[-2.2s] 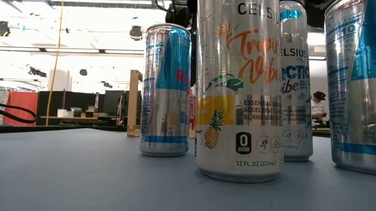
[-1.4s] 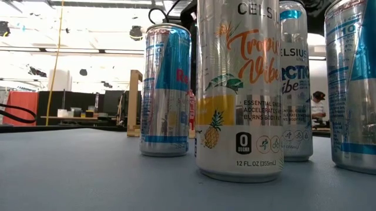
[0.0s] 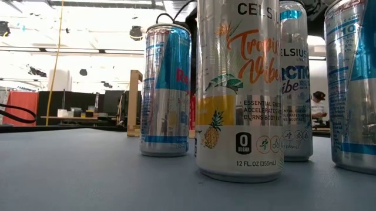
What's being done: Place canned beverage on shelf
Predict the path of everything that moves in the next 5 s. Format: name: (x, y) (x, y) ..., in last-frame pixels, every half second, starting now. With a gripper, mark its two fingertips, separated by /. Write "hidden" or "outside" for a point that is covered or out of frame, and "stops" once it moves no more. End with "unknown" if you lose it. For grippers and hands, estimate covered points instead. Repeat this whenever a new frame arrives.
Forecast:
right gripper: (206, 88)/(247, 88) (208, 89)/(249, 89) (209, 89)/(250, 89) (209, 89)/(250, 89) (209, 86)/(250, 86) (209, 73)/(250, 73) (209, 77)/(250, 77) (209, 79)/(250, 79) outside outside outside

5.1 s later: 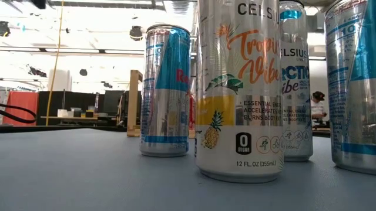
red Coca-Cola can: hidden hidden hidden hidden hidden hidden (20, 82) (53, 85) (109, 90) (131, 97) (130, 105)
left gripper: outside outside outside outside outside outside (0, 50)/(58, 50) (33, 57)/(85, 57) (88, 68)/(130, 67) (111, 78)/(154, 76) (112, 86)/(163, 86)

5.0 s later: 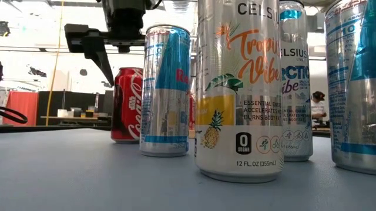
left gripper: (112, 86)/(163, 86) (117, 69)/(166, 72) (115, 22)/(164, 28) outside outside outside outside outside outside outside outside
right gripper: outside outside outside (138, 56)/(179, 64) (132, 51)/(176, 63) (121, 59)/(168, 74) (114, 69)/(162, 84) (111, 78)/(159, 92) (113, 80)/(156, 91) (127, 81)/(151, 85) (143, 75)/(170, 79)

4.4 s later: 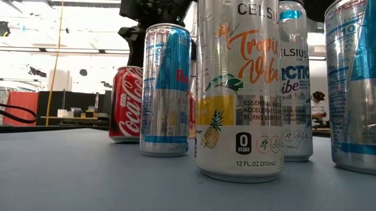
red Coca-Cola can: (129, 104) hidden hidden hidden hidden (206, 80) hidden hidden hidden hidden hidden
right gripper: (123, 82)/(147, 87) (140, 76)/(166, 80) (155, 71)/(185, 74) (169, 66)/(198, 69) (183, 62)/(212, 65) (194, 61)/(223, 63) (197, 70)/(226, 72) (200, 80)/(228, 81) (201, 85)/(229, 86) (201, 85)/(229, 86) (200, 83)/(235, 84)

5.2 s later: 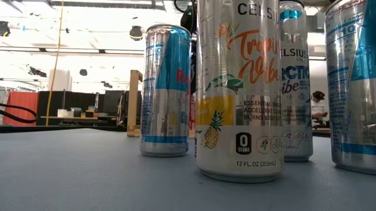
right gripper: (200, 81)/(239, 82) (209, 79)/(250, 80) (220, 82)/(261, 83) (220, 83)/(261, 84) (220, 82)/(261, 83) (219, 84)/(261, 85) (217, 88)/(258, 89) outside outside outside outside

